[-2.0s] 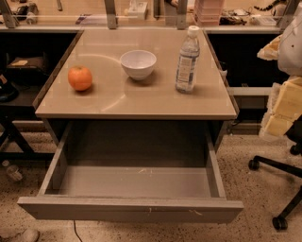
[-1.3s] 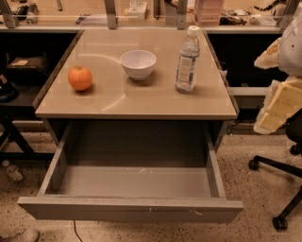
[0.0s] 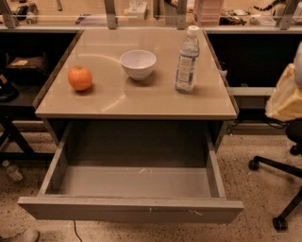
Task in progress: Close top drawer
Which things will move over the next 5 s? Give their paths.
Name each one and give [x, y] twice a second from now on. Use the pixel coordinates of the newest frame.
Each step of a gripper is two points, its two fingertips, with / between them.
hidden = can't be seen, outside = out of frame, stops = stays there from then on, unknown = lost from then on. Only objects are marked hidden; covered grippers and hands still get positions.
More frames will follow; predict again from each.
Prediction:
robot gripper with yellow fingers: [267, 109]/[269, 114] [261, 142]/[264, 147] [256, 175]/[258, 181] [239, 195]/[241, 202] [223, 216]/[225, 222] [206, 223]/[208, 229] [196, 222]/[198, 229] [194, 219]/[196, 226] [193, 219]/[194, 225] [193, 217]/[194, 230] [194, 213]/[195, 240]

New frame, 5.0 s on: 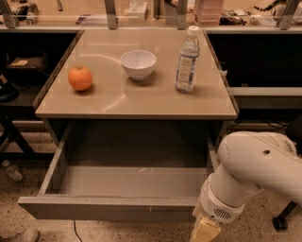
grey top drawer: [134, 171] [135, 156] [135, 151] [135, 151] [135, 151] [135, 151] [135, 151] [135, 148] [135, 146] [136, 142] [136, 132]
robot gripper with yellow fingers: [194, 213]/[195, 240] [197, 193]/[199, 240] [196, 197]/[199, 237] [193, 215]/[195, 230] [190, 212]/[191, 219] [184, 200]/[185, 206] [178, 190]/[179, 196] [177, 188]/[179, 194] [176, 186]/[178, 192] [178, 180]/[178, 199] [184, 163]/[178, 219]

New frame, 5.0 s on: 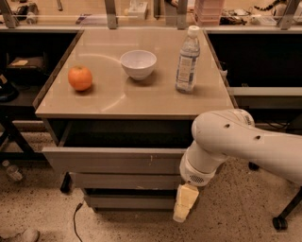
grey top drawer: [136, 132] [136, 129] [136, 129] [136, 129] [136, 129] [136, 129] [136, 129] [136, 129] [136, 129] [137, 124] [137, 122]
robot gripper with yellow fingers: [184, 163]/[178, 219] [184, 163]/[178, 217] [179, 177]/[177, 203] [175, 183]/[176, 189] [172, 171]/[173, 177] [170, 162]/[171, 167] [171, 157]/[172, 162] [172, 156]/[171, 164] [173, 154]/[170, 172] [177, 146]/[168, 184] [195, 163]/[183, 201]

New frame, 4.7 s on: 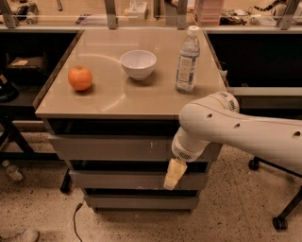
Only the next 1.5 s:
robot gripper with yellow fingers: [178, 143]/[168, 188] [203, 173]/[191, 208] [229, 204]/[214, 228] [245, 225]/[229, 240]

